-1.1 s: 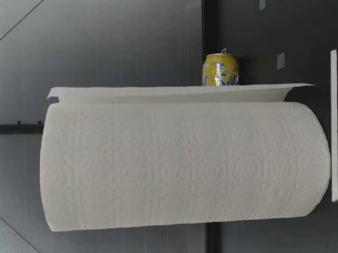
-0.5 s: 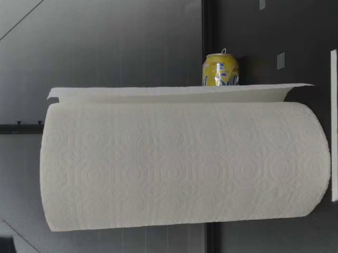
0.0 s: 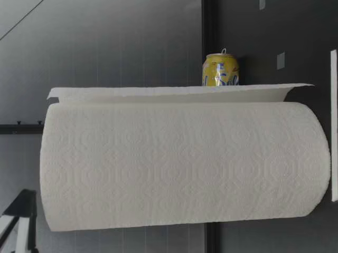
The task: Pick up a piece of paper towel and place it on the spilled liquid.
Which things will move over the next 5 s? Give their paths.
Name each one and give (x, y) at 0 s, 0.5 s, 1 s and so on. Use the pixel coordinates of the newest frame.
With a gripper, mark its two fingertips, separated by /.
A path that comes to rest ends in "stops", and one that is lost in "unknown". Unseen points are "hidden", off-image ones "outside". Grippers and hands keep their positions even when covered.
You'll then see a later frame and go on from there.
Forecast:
white paper towel sheet: (174, 112) (174, 112) (175, 112) (175, 113) (174, 114) (172, 113) (172, 115) (173, 111) (180, 98) (203, 71) (239, 26)
left gripper: (26, 190)/(34, 191) (44, 186)/(51, 189) (45, 181)/(52, 185) (44, 188)/(51, 191) (44, 196)/(51, 199) (44, 196)/(51, 199) (44, 196)/(52, 199) (44, 194)/(51, 197) (45, 190)/(52, 194) stops
right gripper: outside (109, 9)/(118, 6) (156, 69)/(167, 66) (163, 91)/(185, 85) (159, 100)/(191, 92) (153, 98)/(173, 93) (141, 102)/(152, 99) (138, 92)/(148, 89) (153, 74)/(162, 71) (167, 67)/(176, 64) outside

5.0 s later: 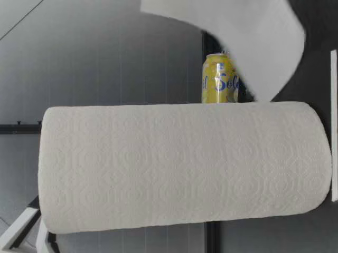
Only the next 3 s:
white paper towel sheet: (239, 26) (235, 16) (232, 7) (229, 8) (227, 24) (231, 23) (234, 22)
left gripper: (46, 190)/(53, 193) (45, 201)/(52, 205) (16, 194)/(25, 195) (1, 194)/(11, 195) (0, 194)/(9, 195) (0, 197)/(5, 197) (0, 199)/(0, 199)

